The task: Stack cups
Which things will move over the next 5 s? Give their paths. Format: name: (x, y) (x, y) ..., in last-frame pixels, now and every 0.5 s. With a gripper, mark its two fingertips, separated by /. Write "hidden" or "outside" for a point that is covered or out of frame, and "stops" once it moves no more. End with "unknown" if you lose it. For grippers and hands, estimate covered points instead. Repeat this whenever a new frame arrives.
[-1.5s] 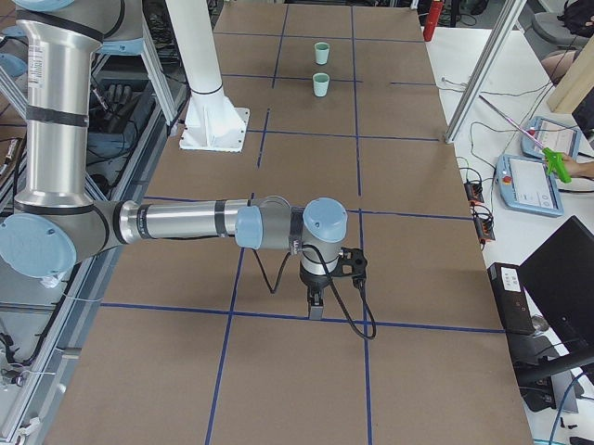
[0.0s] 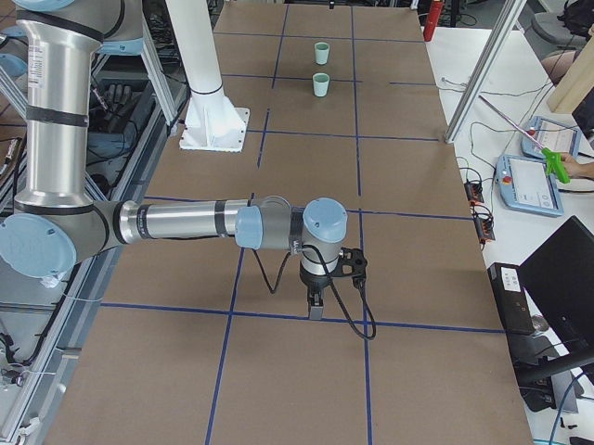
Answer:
mint green cup: (321, 53) (321, 53) (321, 53) (321, 53) (325, 51) (329, 49) (327, 58) (324, 66) (323, 70) (322, 74) (322, 79)
right gripper: outside (327, 32)/(327, 28) (324, 39)/(324, 35) (322, 47)/(322, 44) (324, 46)/(324, 44) (329, 43)/(329, 41) (325, 52)/(325, 50) (322, 61)/(322, 59) stops

